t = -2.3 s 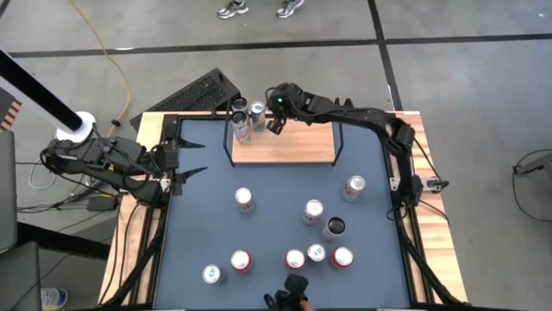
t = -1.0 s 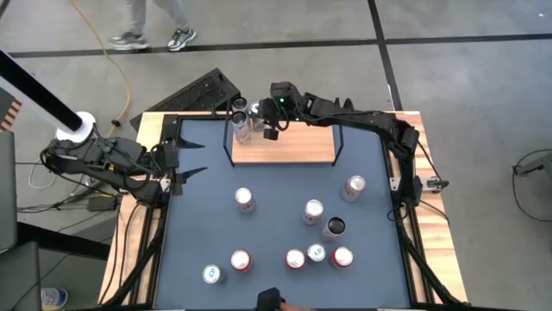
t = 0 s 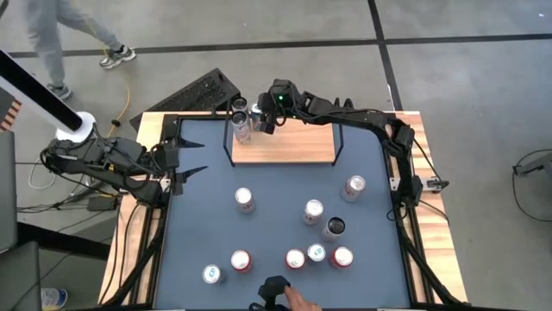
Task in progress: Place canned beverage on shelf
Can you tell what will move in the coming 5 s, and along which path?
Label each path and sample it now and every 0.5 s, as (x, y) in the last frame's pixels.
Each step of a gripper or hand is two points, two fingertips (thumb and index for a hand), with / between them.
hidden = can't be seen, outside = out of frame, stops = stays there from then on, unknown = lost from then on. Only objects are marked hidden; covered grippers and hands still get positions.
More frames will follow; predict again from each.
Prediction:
hand on the right: (289, 308)/(285, 286) (291, 305)/(288, 281) (290, 305)/(286, 282) (289, 304)/(285, 281) (287, 307)/(281, 284) (289, 305)/(282, 282) (293, 304)/(284, 283) (296, 301)/(286, 282) (298, 299)/(288, 280) stops

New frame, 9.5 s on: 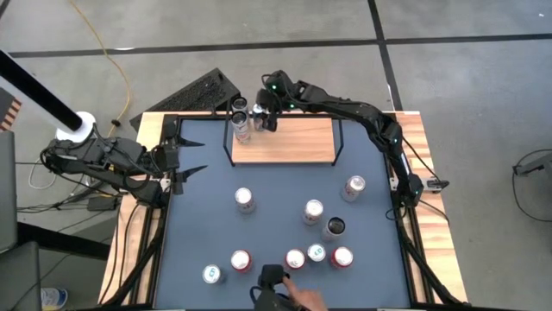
hand on the right: (292, 299)/(284, 277) (304, 308)/(298, 290) outside outside outside outside outside outside outside outside outside
robot's left gripper: (205, 145)/(208, 164) (206, 147)/(208, 166) (205, 205)/(196, 222) (205, 242)/(197, 260) (204, 255)/(196, 275) (211, 264)/(200, 285) (220, 262)/(210, 285) stops
robot's right gripper: (257, 115)/(260, 101) (267, 109)/(268, 94) (305, 127)/(308, 110) (307, 166)/(308, 148) (311, 192)/(311, 171) (312, 194)/(312, 173) (313, 196)/(313, 175) (315, 202)/(314, 181) stops

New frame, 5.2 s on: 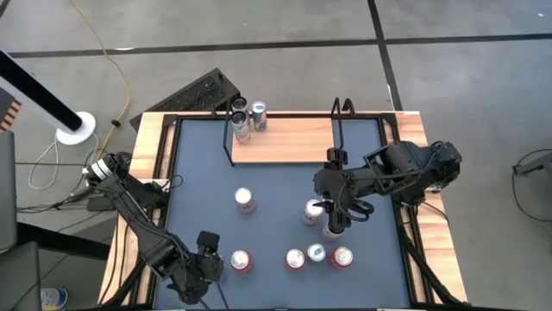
slim blue and silver can: (214, 275) (216, 275) (216, 275) (216, 275) (216, 275) (216, 275) (216, 275) (217, 273) (220, 269) (224, 257) (232, 218)
robot's left gripper: (219, 258)/(212, 281) (224, 261)/(218, 285) (221, 261)/(216, 285) (218, 264)/(213, 288) (218, 264)/(212, 288) (219, 264)/(212, 286) (220, 263)/(213, 285) (222, 267)/(217, 284) (223, 264)/(222, 281) (224, 253)/(225, 270) (226, 225)/(227, 241)

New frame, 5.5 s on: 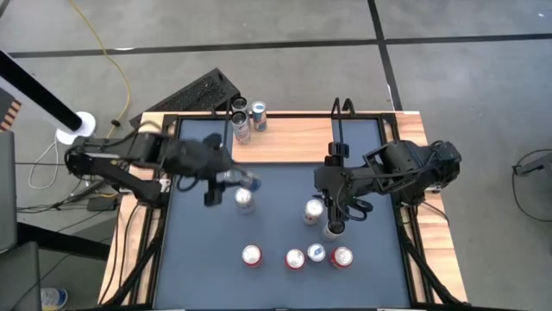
slim blue and silver can: (241, 179) (248, 156) (256, 133) (259, 126) (259, 129) stops
robot's left gripper: (239, 166)/(240, 183) (257, 127)/(257, 142) (257, 114)/(255, 127) (263, 120)/(261, 132) (262, 120)/(260, 132) (262, 120)/(261, 132) (261, 120)/(261, 132) (261, 120)/(261, 133) (262, 113)/(262, 127) (256, 126)/(255, 140) (245, 160)/(239, 178)
robot's right gripper: (315, 194)/(315, 172) (314, 173)/(315, 153) (334, 138)/(339, 119) (340, 143)/(346, 127) (340, 146)/(345, 129) (340, 146)/(345, 129) (340, 146)/(345, 130) (340, 147)/(346, 130) (340, 147)/(346, 130) (328, 146)/(334, 130) (280, 155)/(285, 141)

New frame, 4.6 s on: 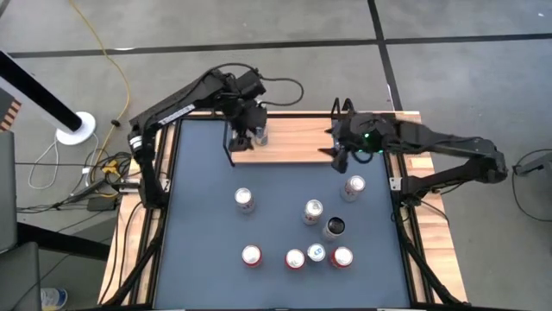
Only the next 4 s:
robot's left gripper: (255, 135)/(253, 149) (241, 166)/(234, 186) (221, 187)/(216, 209) (218, 190)/(214, 212) (217, 190)/(214, 212) (212, 192)/(209, 213) (203, 207)/(199, 229) (201, 211)/(197, 233) (201, 211)/(197, 233)
robot's right gripper: (319, 149)/(324, 133) (273, 159)/(278, 144) (255, 156)/(261, 143) (258, 152)/(263, 140) (258, 148)/(263, 135) (275, 161)/(278, 147) (320, 193)/(324, 176) (335, 219)/(340, 203) (339, 218)/(343, 201)

